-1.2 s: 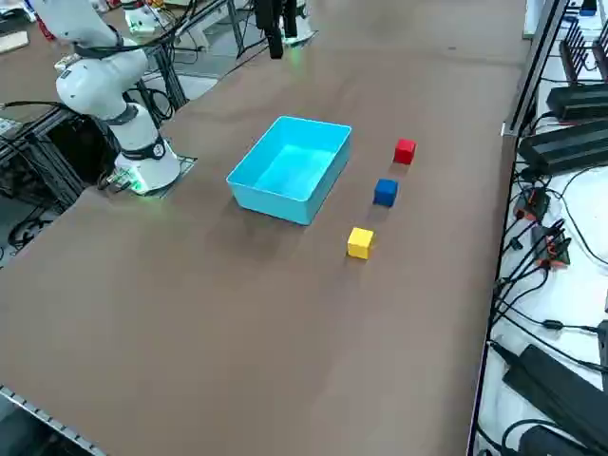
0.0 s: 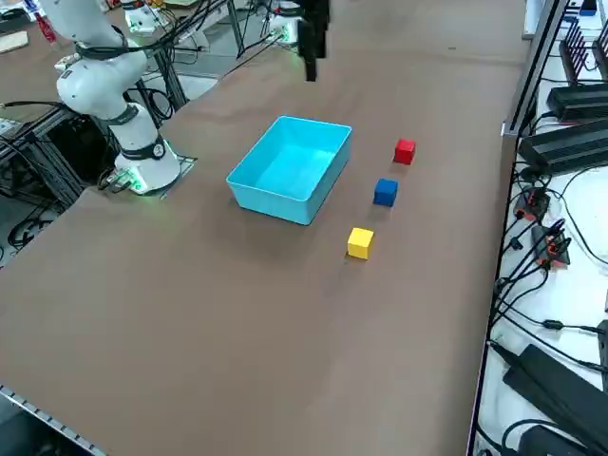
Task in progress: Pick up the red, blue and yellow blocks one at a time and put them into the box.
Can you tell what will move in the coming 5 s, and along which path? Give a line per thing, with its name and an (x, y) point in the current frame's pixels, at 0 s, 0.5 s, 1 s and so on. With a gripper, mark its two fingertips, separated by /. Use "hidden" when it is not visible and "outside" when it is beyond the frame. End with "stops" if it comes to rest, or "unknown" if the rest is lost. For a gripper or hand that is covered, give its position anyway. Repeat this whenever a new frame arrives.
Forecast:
red block: (405, 152) (405, 152) (405, 152) (405, 152) (405, 152) (405, 152) (405, 152) (405, 152) (381, 136) (357, 120) (335, 113)
gripper: (311, 81)/(321, 60) (367, 103)/(368, 82) (394, 123)/(397, 102) (402, 142)/(404, 123) (409, 152)/(414, 134) (411, 153)/(418, 136) (407, 156)/(414, 139) (406, 158)/(412, 146) (399, 144)/(405, 133) (373, 108)/(381, 98) (328, 122)/(338, 112)

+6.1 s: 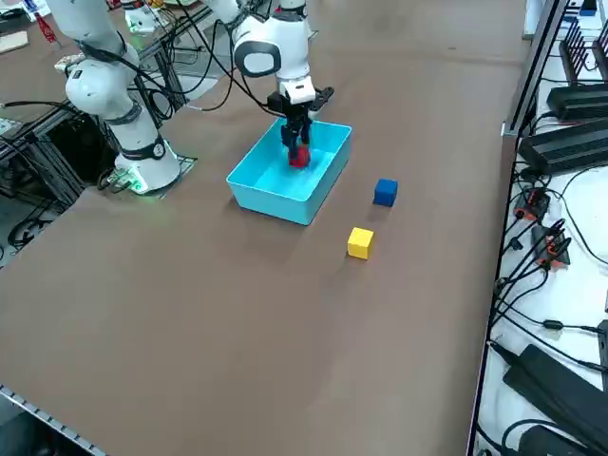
blue block: (386, 192) (386, 192) (386, 192) (386, 192) (386, 192) (386, 192) (386, 192) (386, 192) (383, 183) (371, 171) (330, 160)
gripper: (295, 158)/(306, 144) (302, 145)/(315, 129) (340, 129)/(353, 113) (378, 165)/(391, 147) (387, 187)/(398, 168) (385, 192)/(394, 173) (383, 196)/(392, 177) (382, 199)/(389, 181) (383, 200)/(389, 186) (371, 168)/(377, 155) (322, 141)/(330, 128)

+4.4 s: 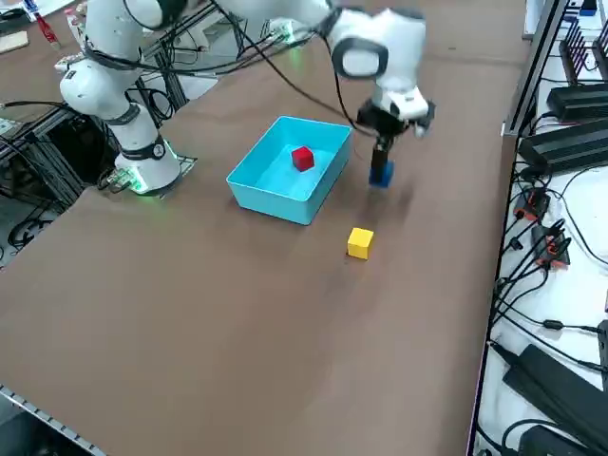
blue block: (381, 174) (340, 162) (299, 151) (280, 162) (274, 173) (274, 176) stops
gripper: (376, 182)/(382, 168) (337, 140)/(345, 127) (290, 151)/(299, 138) (272, 172)/(281, 159) (268, 183)/(277, 169) (267, 185)/(278, 166) (293, 166)/(303, 146) (335, 178)/(346, 156) (350, 220)/(362, 196) (361, 239)/(371, 214) (361, 252)/(371, 225)

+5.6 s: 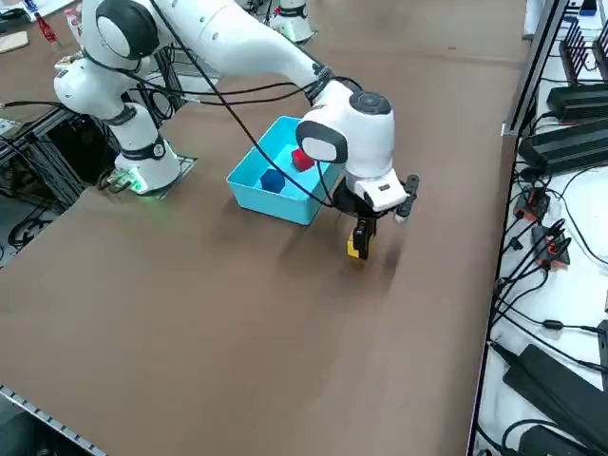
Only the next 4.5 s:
yellow block: (360, 243) (350, 212) (341, 181) (325, 173) (308, 174) (295, 175) (298, 178) (301, 180) stops
gripper: (364, 255)/(371, 236) (361, 248)/(368, 229) (350, 196)/(357, 178) (320, 161)/(329, 146) (300, 176)/(309, 161) (296, 184)/(304, 170) (301, 173)/(313, 154) (302, 120)/(314, 101) (302, 81)/(315, 62) (296, 58)/(312, 38)

